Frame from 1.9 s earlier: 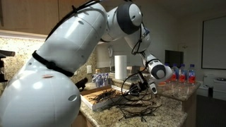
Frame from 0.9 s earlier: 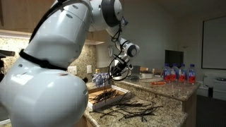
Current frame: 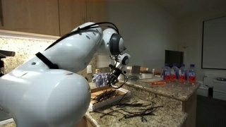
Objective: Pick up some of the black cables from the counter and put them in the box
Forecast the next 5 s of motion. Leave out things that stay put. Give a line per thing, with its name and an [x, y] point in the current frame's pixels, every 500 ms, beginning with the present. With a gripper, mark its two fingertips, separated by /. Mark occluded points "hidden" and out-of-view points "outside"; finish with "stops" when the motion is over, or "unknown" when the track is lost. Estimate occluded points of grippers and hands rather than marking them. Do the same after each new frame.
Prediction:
gripper: [109, 87]/[107, 85] [111, 88]/[106, 85] [122, 90]/[116, 85] [126, 101]/[121, 93] [122, 105]/[118, 96] [119, 103]/[116, 94] [117, 102]/[116, 94] [127, 106]/[125, 98] [126, 107]/[126, 101] [126, 106]/[126, 103] [126, 104]/[126, 104]

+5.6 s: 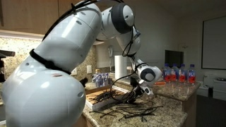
small bunch of black cables: [130, 103] [128, 90] [114, 81] [111, 84] [109, 89] [108, 94] stops
gripper: [126, 104]/[126, 103] [126, 90]/[125, 90] [114, 82]/[114, 81] [110, 86]/[109, 85] [108, 89]/[106, 88] [109, 90]/[106, 87] [118, 91]/[114, 86] [129, 101]/[125, 94] [129, 111]/[125, 102] [127, 115]/[124, 106] [128, 120]/[127, 110]

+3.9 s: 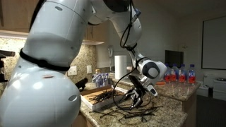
loose pile of black cables: [135, 113] [135, 113] [135, 113] [135, 113] [135, 113] [134, 112] [132, 112] [131, 111] stops
gripper: [129, 110]/[125, 101] [128, 113]/[125, 104] [127, 119]/[125, 109] [131, 119]/[131, 110] [131, 118]/[132, 110] [131, 116]/[131, 112] [131, 114]/[131, 113] [131, 113]/[131, 113] [132, 100]/[132, 100] [124, 83]/[124, 83] [109, 81]/[109, 81]

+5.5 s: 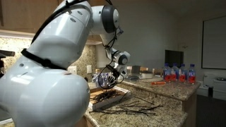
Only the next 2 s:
gripper: [108, 88]/[107, 88] [108, 90]/[105, 87] [114, 87]/[108, 84] [122, 89]/[116, 85] [130, 97]/[121, 93]

